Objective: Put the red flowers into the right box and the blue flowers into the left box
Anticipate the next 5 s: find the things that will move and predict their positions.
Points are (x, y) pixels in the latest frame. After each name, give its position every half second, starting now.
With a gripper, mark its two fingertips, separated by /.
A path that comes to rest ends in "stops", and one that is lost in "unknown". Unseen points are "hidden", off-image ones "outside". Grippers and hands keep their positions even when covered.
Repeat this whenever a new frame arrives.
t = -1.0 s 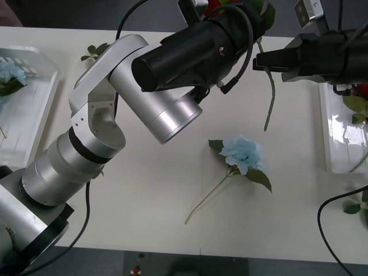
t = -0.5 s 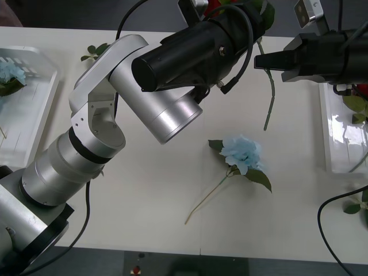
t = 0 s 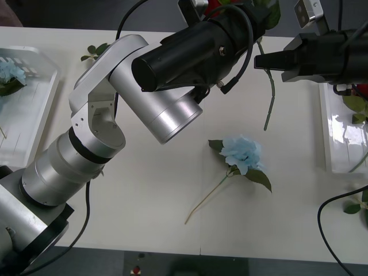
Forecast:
red rose with stem: (250, 50) (281, 49) (317, 50) (360, 62) (361, 94) (351, 111) (347, 112) stops
blue flower with stem: (231, 172) (231, 172) (231, 172) (231, 172) (231, 172) (231, 172) (231, 172) (231, 172) (231, 170) (227, 147) (118, 78)
left gripper: (268, 14)/(252, 24) (242, 33)/(228, 41) (215, 67)/(204, 72) (193, 155)/(186, 156) (208, 183)/(199, 179) (222, 190)/(210, 182) (228, 192)/(214, 181) (224, 186)/(217, 181) (224, 183)/(219, 180) (220, 161)/(216, 158) (114, 97)/(109, 94)
right gripper: (254, 63)/(256, 60) (287, 63)/(289, 60) (313, 62)/(315, 59) outside outside outside outside (354, 71)/(352, 91) (305, 75)/(305, 73) (275, 81)/(283, 74) (277, 90)/(281, 60)

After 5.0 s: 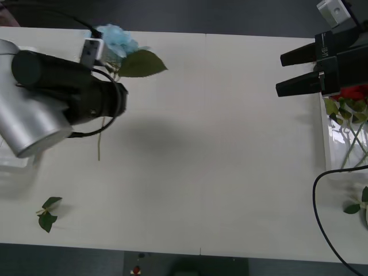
blue flower with stem: (118, 78) (7, 86) (9, 102) (11, 117) (13, 130) stops
left gripper: (114, 97)/(109, 94) outside outside outside outside outside outside (106, 93)/(99, 94) (134, 109)/(122, 100) (144, 115)/(129, 93) (149, 122)/(135, 98)
right gripper: (277, 90)/(281, 60) (279, 99)/(278, 51) (281, 98)/(280, 49) (283, 96)/(282, 47) stops

